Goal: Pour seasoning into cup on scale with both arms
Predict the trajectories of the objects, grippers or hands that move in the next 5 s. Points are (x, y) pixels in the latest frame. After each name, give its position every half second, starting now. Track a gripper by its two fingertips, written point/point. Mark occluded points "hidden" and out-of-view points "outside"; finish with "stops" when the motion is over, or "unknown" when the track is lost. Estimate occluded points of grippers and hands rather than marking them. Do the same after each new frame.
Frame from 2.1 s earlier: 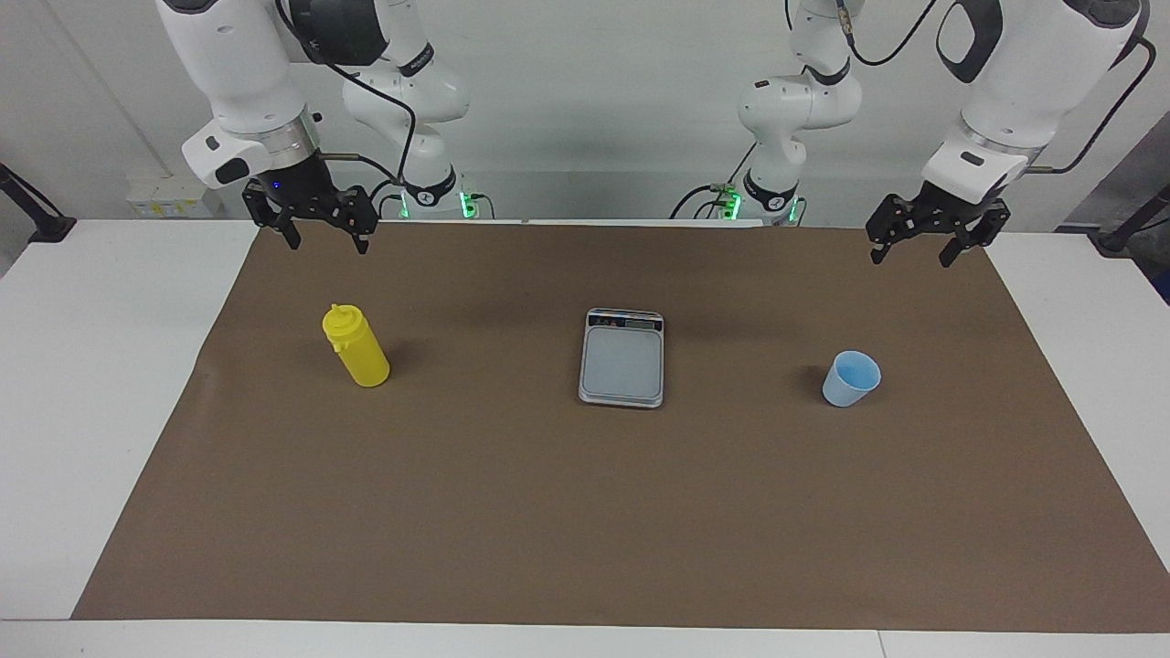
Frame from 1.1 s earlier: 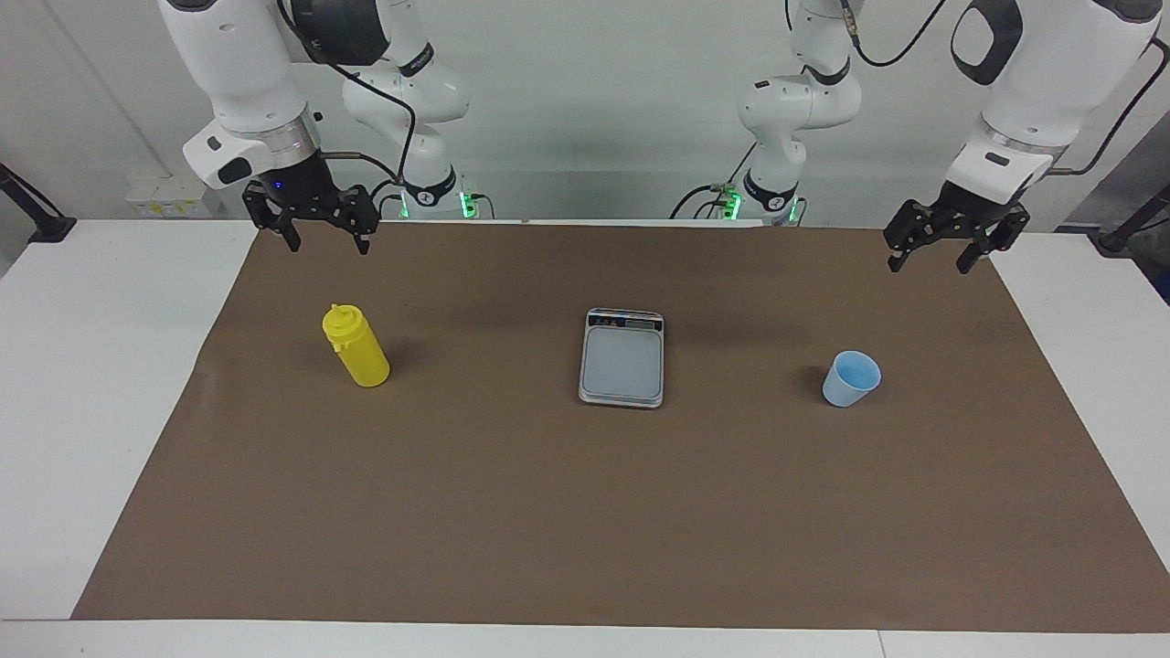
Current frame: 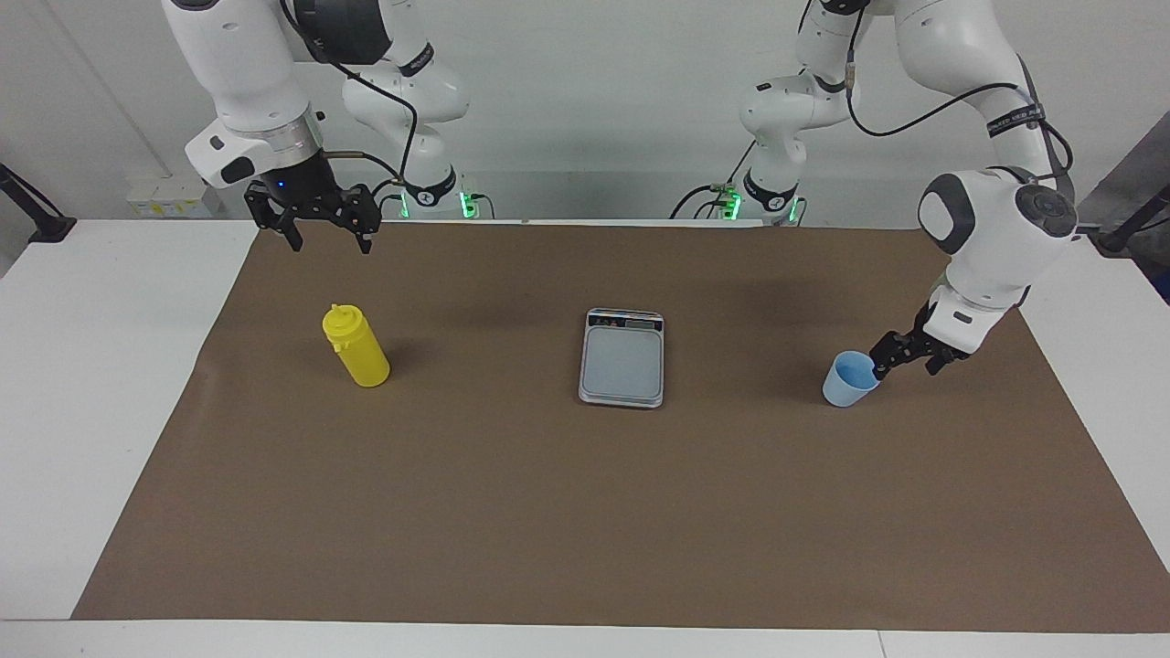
blue plastic cup: (850, 378) (850, 378) (850, 378) (848, 378) (832, 367) (731, 347) (652, 324) (632, 340) stops
robot's left gripper: (886, 376)/(936, 371) (866, 379)/(913, 373) (847, 381)/(885, 374) (864, 379)/(866, 379) (851, 369)/(853, 369) (735, 345)/(737, 345) (663, 329)/(665, 329) (651, 346)/(653, 346) (643, 345)/(644, 345) (623, 342)/(659, 344) (693, 339)/(748, 338)
robot's right gripper: (301, 246)/(365, 249) (300, 246)/(364, 249) (297, 246)/(361, 249) (296, 246)/(360, 249) (287, 245)/(350, 249) (286, 246)/(349, 251) (282, 243)/(333, 262) (284, 260)/(317, 289) (279, 299)/(283, 341) (296, 329)/(288, 374) (333, 331)/(330, 373)

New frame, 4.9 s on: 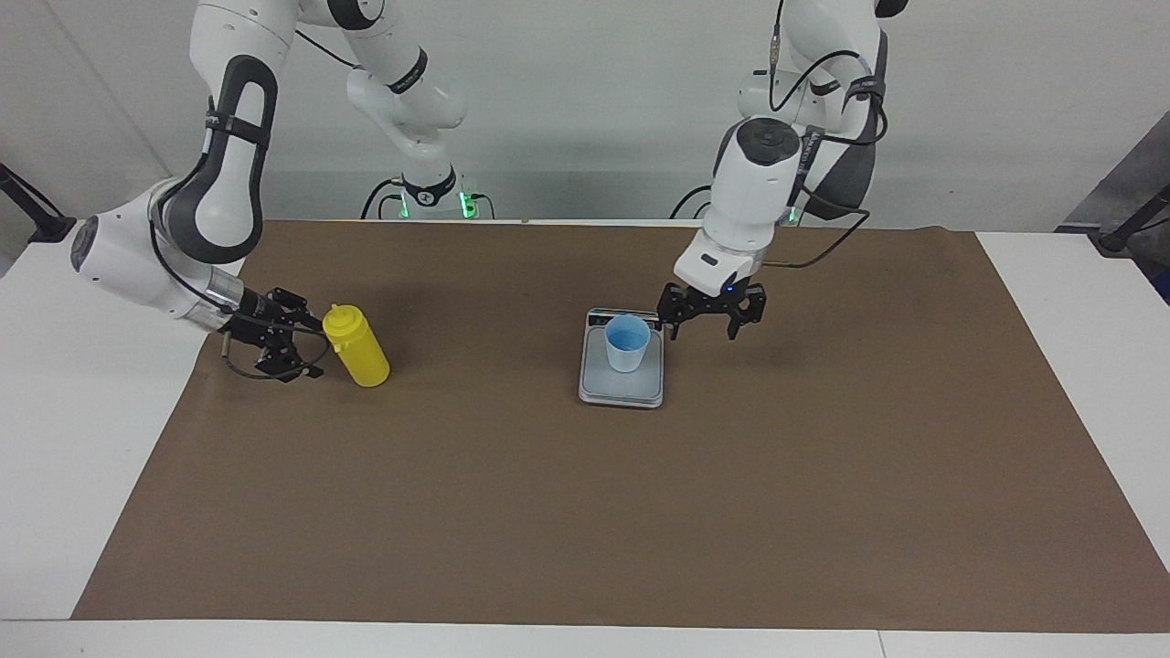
yellow squeeze bottle: (356, 345) (356, 345) (357, 345) (385, 344) (442, 346) (495, 353) (522, 361) (546, 359) (551, 357) (556, 351) (562, 349)
robot's left gripper: (671, 338)/(724, 337) (786, 331)/(844, 333) (871, 297)/(934, 298) (901, 259)/(967, 258) stops
robot's right gripper: (325, 331)/(322, 373) (353, 325)/(347, 367) (357, 334)/(350, 363) (387, 332)/(380, 358) (444, 333)/(437, 359) (493, 339)/(493, 363) (528, 346)/(538, 369) (548, 344)/(562, 366) (543, 340)/(559, 362) (548, 335)/(567, 357) (556, 336)/(575, 357)

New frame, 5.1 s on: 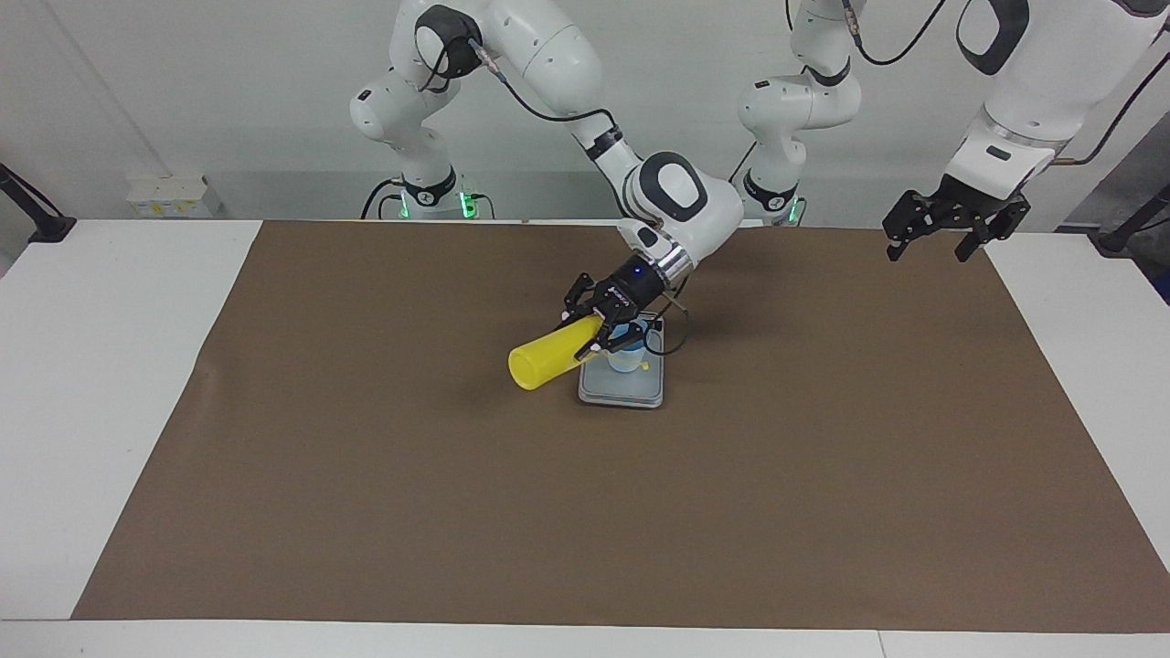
yellow squeeze bottle: (563, 349) (557, 350) (540, 340) (517, 330) (468, 314) (444, 315) (421, 328) (407, 341) (401, 346) stops
robot's right gripper: (555, 336)/(574, 358) (548, 338)/(567, 359) (532, 326)/(546, 348) (497, 305)/(501, 329) (460, 301)/(456, 328) (435, 302)/(433, 329) (434, 321)/(436, 343) (406, 331)/(406, 353) (378, 333)/(372, 371) (325, 324)/(338, 357) (304, 298)/(345, 312)

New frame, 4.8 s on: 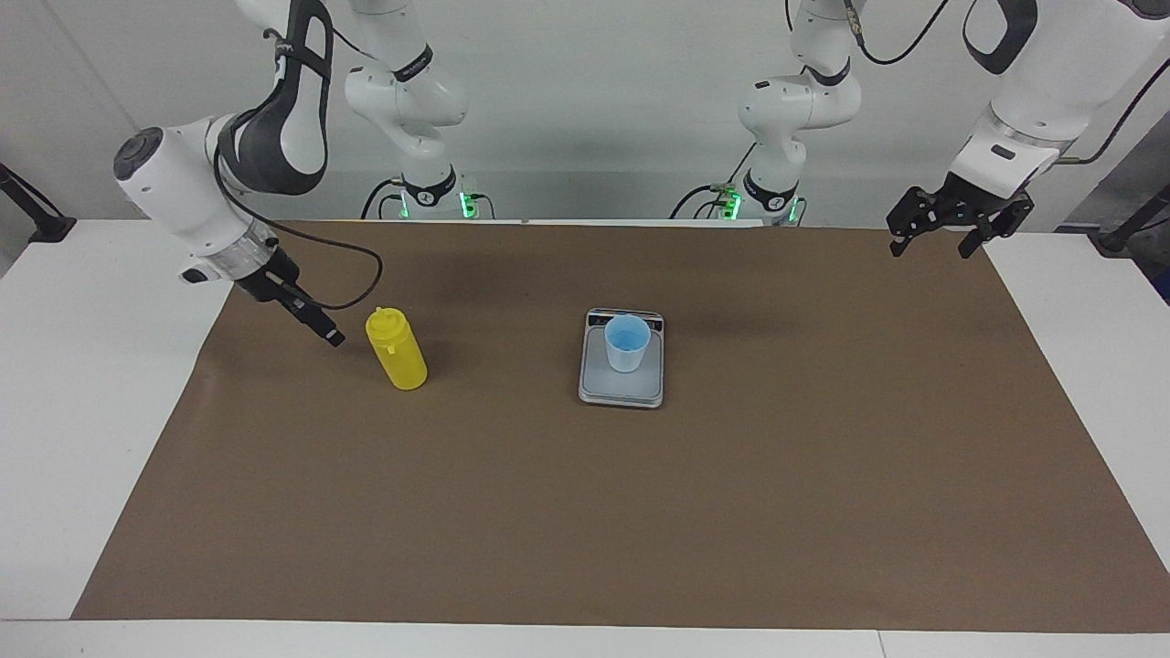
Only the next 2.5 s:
robot's right gripper: (312, 316)/(338, 338) (314, 289)/(368, 298) (310, 257)/(373, 263) (313, 252)/(377, 254) (317, 253)/(380, 253) (313, 264)/(377, 264)

